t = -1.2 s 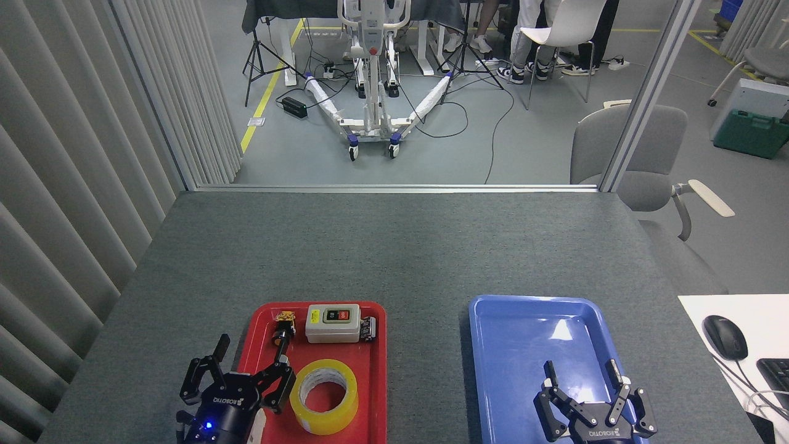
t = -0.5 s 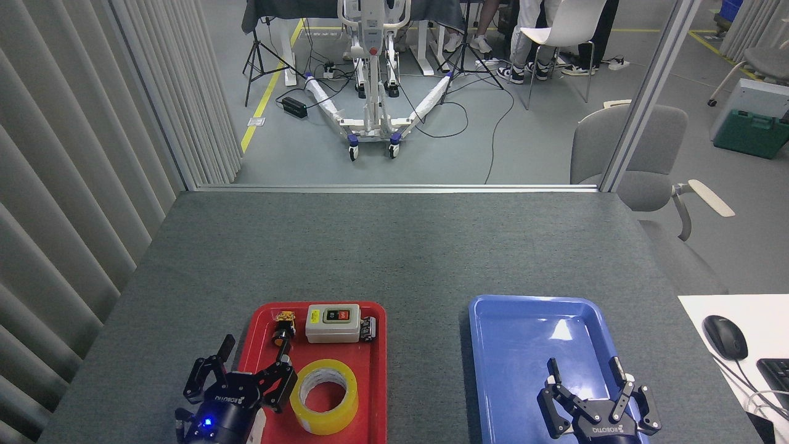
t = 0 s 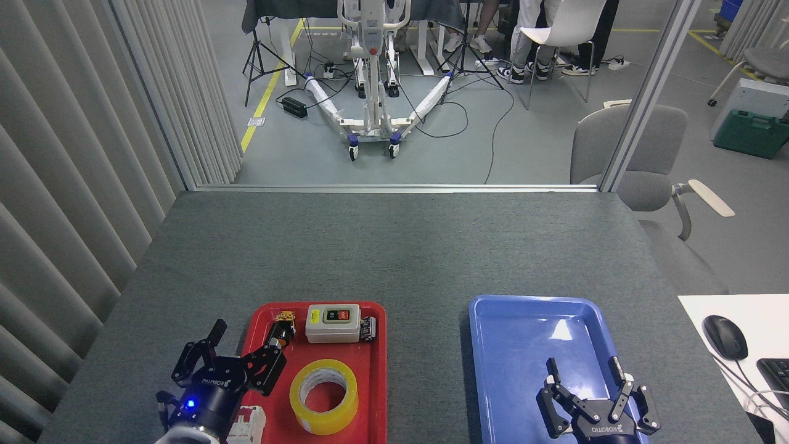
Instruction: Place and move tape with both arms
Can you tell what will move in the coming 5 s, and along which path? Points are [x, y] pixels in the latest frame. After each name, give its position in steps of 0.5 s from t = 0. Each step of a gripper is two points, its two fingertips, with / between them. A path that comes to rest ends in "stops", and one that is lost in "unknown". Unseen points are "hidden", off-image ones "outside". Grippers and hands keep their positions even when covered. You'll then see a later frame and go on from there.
yellow tape roll: [324, 396] [324, 396] [324, 396] [322, 394] [320, 394] [344, 387] [418, 366] [438, 371] [446, 381] [455, 390] [468, 396]
robot's left gripper: [226, 319]/[276, 322] [260, 357]/[306, 363] [275, 362]/[314, 366] [276, 376]/[305, 381] [296, 384]/[296, 384] [319, 375]/[319, 375] [412, 357]/[412, 357] [434, 366]/[434, 366] [441, 373]/[441, 373] [452, 387]/[452, 387] [439, 389]/[448, 394]
robot's right gripper: [610, 356]/[552, 358] [609, 356]/[551, 358] [609, 356]/[551, 358] [609, 356]/[551, 359] [607, 357]/[549, 359] [606, 357]/[549, 360] [599, 354]/[543, 361] [561, 366]/[523, 411] [511, 385]/[478, 439] [467, 405]/outside [455, 423]/[455, 423]

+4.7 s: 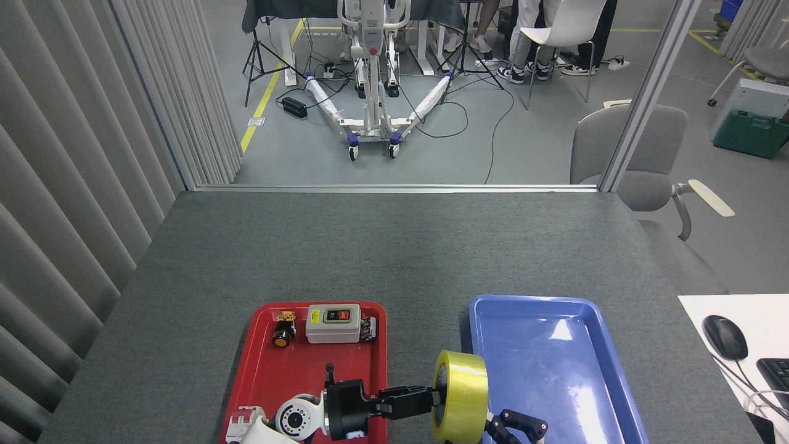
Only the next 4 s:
yellow tape roll: [460, 397] [478, 393] [514, 377] [563, 374] [562, 381] [539, 389] stops
robot's left gripper: [453, 390]/[454, 390] [426, 374]/[433, 375] [335, 343]/[336, 326] [299, 340]/[312, 342] [256, 340]/[309, 343] [252, 330]/[302, 335] [227, 326]/[277, 331] [218, 314]/[270, 320] [207, 318]/[259, 322]
robot's right gripper: [453, 419]/[449, 426] [457, 422]/[457, 422] [503, 388]/[503, 388] [550, 383]/[550, 383] [550, 387]/[526, 394] [562, 378]/[514, 390] [595, 316]/[541, 325] [602, 324]/[547, 332] [610, 328]/[554, 334]

